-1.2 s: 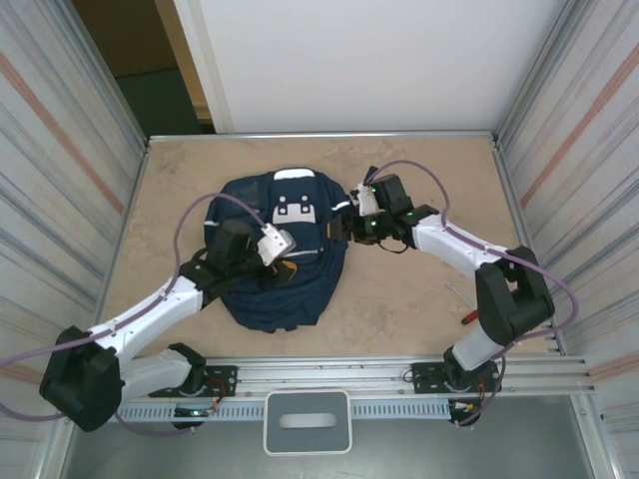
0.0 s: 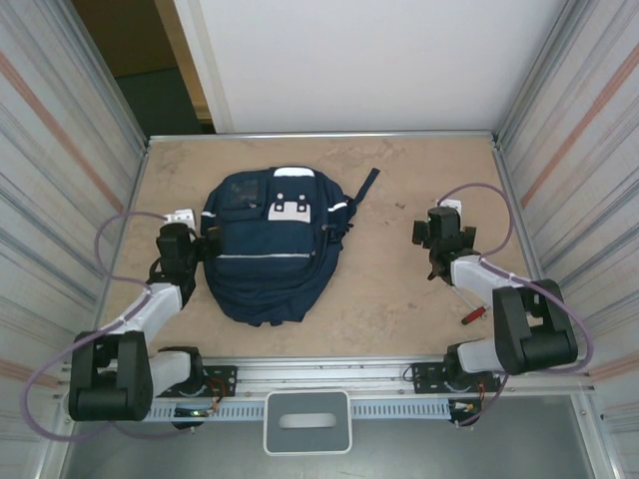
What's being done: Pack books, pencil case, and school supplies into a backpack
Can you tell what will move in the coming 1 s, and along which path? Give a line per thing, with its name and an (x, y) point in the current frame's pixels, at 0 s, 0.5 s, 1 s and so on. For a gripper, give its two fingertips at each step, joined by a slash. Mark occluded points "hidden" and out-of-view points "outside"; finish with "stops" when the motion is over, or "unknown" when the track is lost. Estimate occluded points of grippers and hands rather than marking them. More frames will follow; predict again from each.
left gripper: (184, 230)/(180, 230) (190, 228)/(183, 227) (200, 222)/(184, 219)

